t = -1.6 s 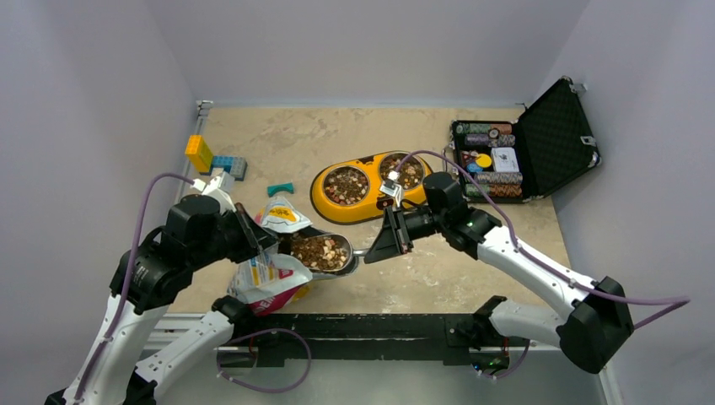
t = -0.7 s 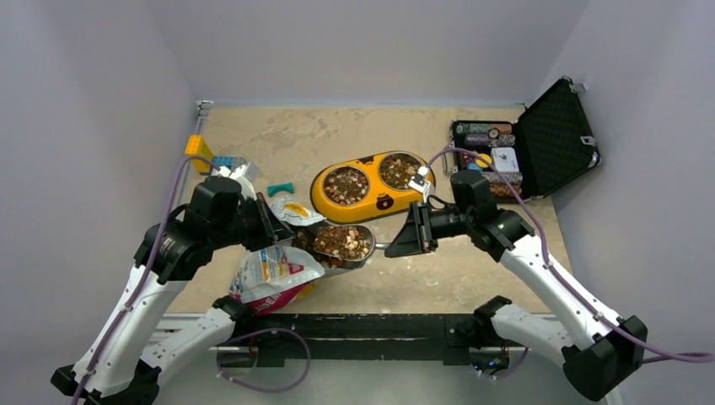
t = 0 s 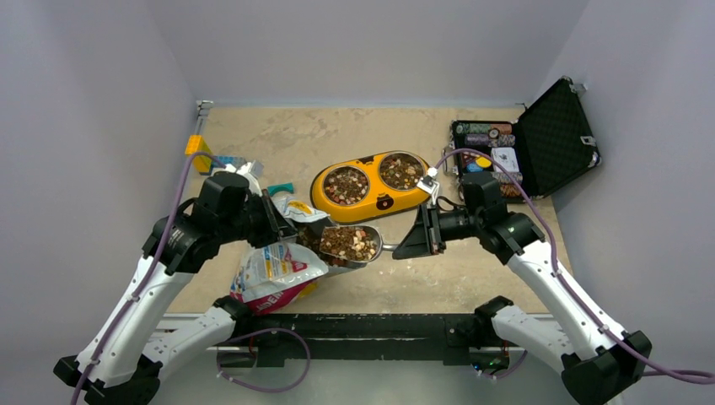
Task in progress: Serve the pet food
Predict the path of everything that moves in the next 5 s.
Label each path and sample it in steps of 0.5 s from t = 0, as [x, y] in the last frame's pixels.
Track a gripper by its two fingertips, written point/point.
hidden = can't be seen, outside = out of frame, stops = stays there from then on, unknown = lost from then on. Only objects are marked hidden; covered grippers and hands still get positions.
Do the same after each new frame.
metal scoop: [357, 245] [363, 229] [368, 213] [383, 189] [405, 175] [415, 175] stops
robot's left gripper: [297, 231]/[297, 231] [294, 226]/[294, 226] [290, 219]/[290, 219] [284, 214]/[284, 214] [273, 218]/[273, 218] [267, 222]/[267, 222] [269, 223]/[269, 223] stops
robot's right gripper: [394, 255]/[396, 255] [399, 246]/[401, 247] [404, 235]/[406, 235] [415, 205]/[416, 207] [429, 183]/[430, 186] [435, 187]/[437, 190] [439, 185]/[442, 188] [427, 183]/[432, 185] [419, 180]/[425, 180] [416, 175]/[422, 175] [417, 175]/[423, 175]

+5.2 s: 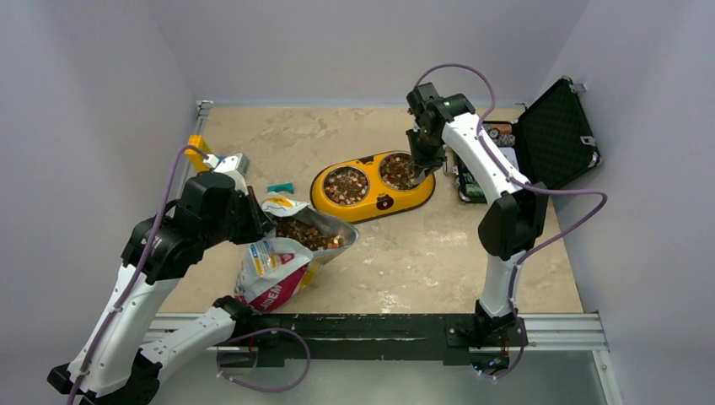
metal scoop: [417, 171] [419, 169] [421, 165] [419, 160] [420, 162] [423, 192] [416, 245] [411, 254] [427, 260] [431, 268] [430, 266]
robot's left gripper: [274, 225]/[274, 225] [276, 225]/[276, 225] [275, 226]/[275, 226] [275, 227]/[275, 227] [275, 230]/[275, 230] [274, 231]/[274, 231] [270, 233]/[270, 233] [267, 241]/[267, 241] [272, 235]/[272, 235] [281, 231]/[281, 231] [287, 237]/[287, 237]
robot's right gripper: [418, 175]/[424, 175] [423, 172]/[429, 171] [421, 172]/[427, 172] [425, 168]/[432, 167] [424, 175]/[431, 175] [427, 198]/[433, 199] [426, 265]/[431, 267] [424, 262]/[436, 266] [447, 242]/[469, 245] [397, 235]/[414, 228] [317, 237]/[328, 224]

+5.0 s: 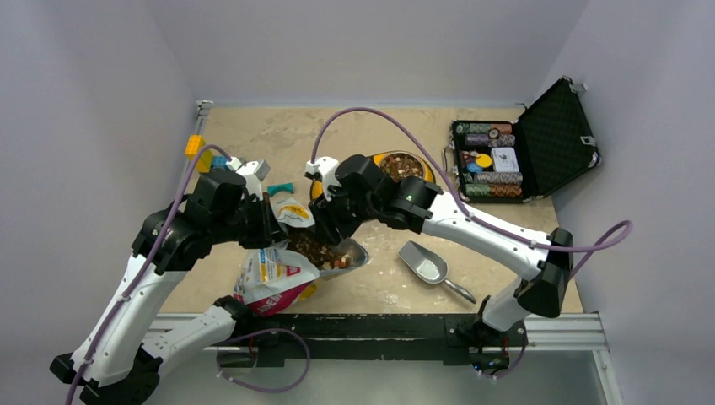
pet food bag: [293, 258] [294, 257] [307, 260] [321, 263] [326, 264] [324, 261] [320, 263] [326, 263] [334, 264] [337, 262] [323, 250]
robot's left gripper: [287, 237]/[287, 237] [293, 235]/[293, 235] [303, 236]/[310, 237] [326, 239]/[353, 254] [334, 239]/[364, 262] [328, 231]/[355, 252] [344, 230]/[374, 251] [319, 231]/[343, 246] [320, 231]/[343, 244] [315, 231]/[338, 244] [262, 210]/[300, 219]
robot's right gripper: [317, 237]/[328, 224] [331, 216]/[331, 216] [348, 212]/[348, 212] [359, 209]/[359, 209] [356, 203]/[356, 203] [354, 200]/[354, 200] [354, 198]/[354, 198] [357, 183]/[357, 183] [367, 186]/[383, 183] [363, 230]/[369, 227] [365, 206]/[365, 206]

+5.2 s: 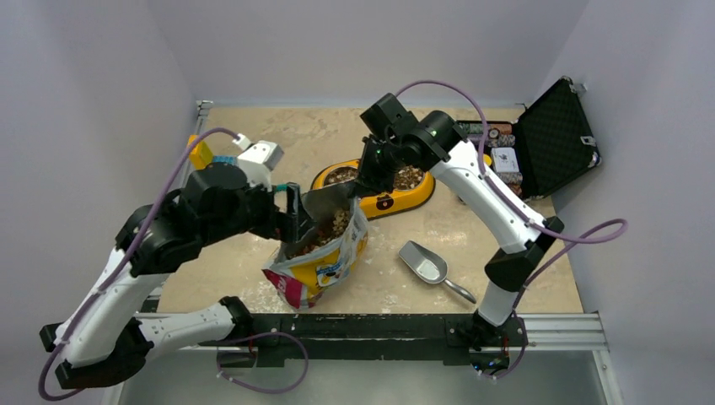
pet food bag: [318, 246] [317, 247] [317, 248] [314, 247] [311, 258] [311, 258] [311, 258] [315, 257] [329, 250] [340, 243] [343, 251]
robot's left gripper: [282, 210]/[315, 221] [310, 211]/[338, 227] [317, 215]/[334, 225] [312, 223]/[312, 223] [313, 236]/[313, 236] [314, 237]/[314, 237] [315, 238]/[315, 238] [315, 236]/[318, 238] [307, 239]/[322, 251] [299, 237]/[299, 237] [299, 244]/[299, 244]
robot's right gripper: [351, 194]/[351, 194] [346, 190]/[346, 190] [342, 185]/[342, 185] [344, 187]/[362, 181] [355, 204]/[356, 177] [348, 206]/[346, 198] [349, 204]/[348, 195] [350, 201]/[350, 201] [374, 202]/[374, 202] [388, 194]/[388, 194] [398, 215]/[398, 215]

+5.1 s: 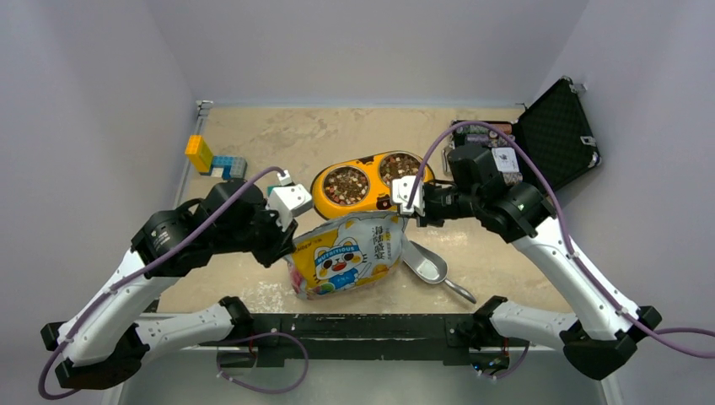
robot's left gripper: [294, 244]/[296, 248] [288, 232]/[288, 232] [294, 245]/[294, 245] [293, 245]/[293, 245] [289, 245]/[290, 247] [310, 234]/[310, 235] [311, 246]/[311, 246] [321, 239]/[321, 239] [319, 239]/[319, 239] [317, 239]/[317, 239] [332, 227]/[341, 239]
robot's right gripper: [399, 212]/[399, 212] [398, 206]/[398, 206] [390, 222]/[388, 209] [367, 213]/[367, 213] [351, 214]/[351, 214] [359, 221]/[358, 217] [326, 234]/[325, 232] [336, 232]/[335, 230] [352, 219]/[352, 218] [375, 209]/[375, 209] [386, 225]/[386, 225]

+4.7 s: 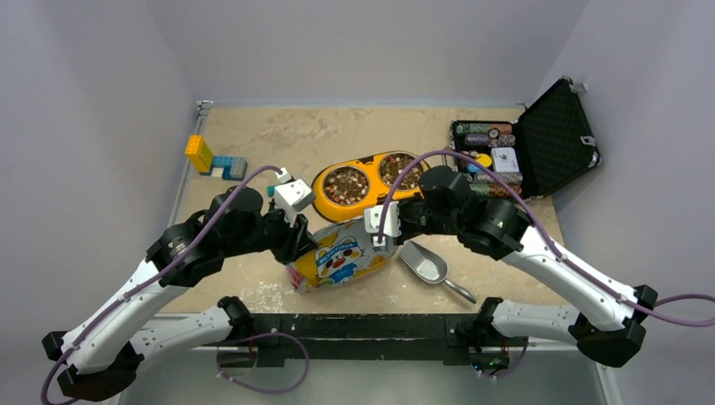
robot's left gripper: [313, 236]/[319, 244] [339, 228]/[346, 239] [354, 237]/[354, 237] [352, 241]/[353, 243] [331, 236]/[346, 260] [341, 240]/[351, 256] [351, 241]/[351, 241] [346, 240]/[349, 244] [316, 255]/[323, 265] [279, 256]/[288, 265] [263, 253]/[274, 261]
robot's right gripper: [380, 213]/[380, 213] [385, 223]/[385, 223] [385, 229]/[384, 218] [360, 234]/[357, 217] [364, 226]/[364, 226] [372, 230]/[372, 230] [381, 225]/[380, 215] [390, 213]/[390, 213] [367, 241]/[364, 225] [331, 247]/[329, 244] [316, 259]/[313, 253]

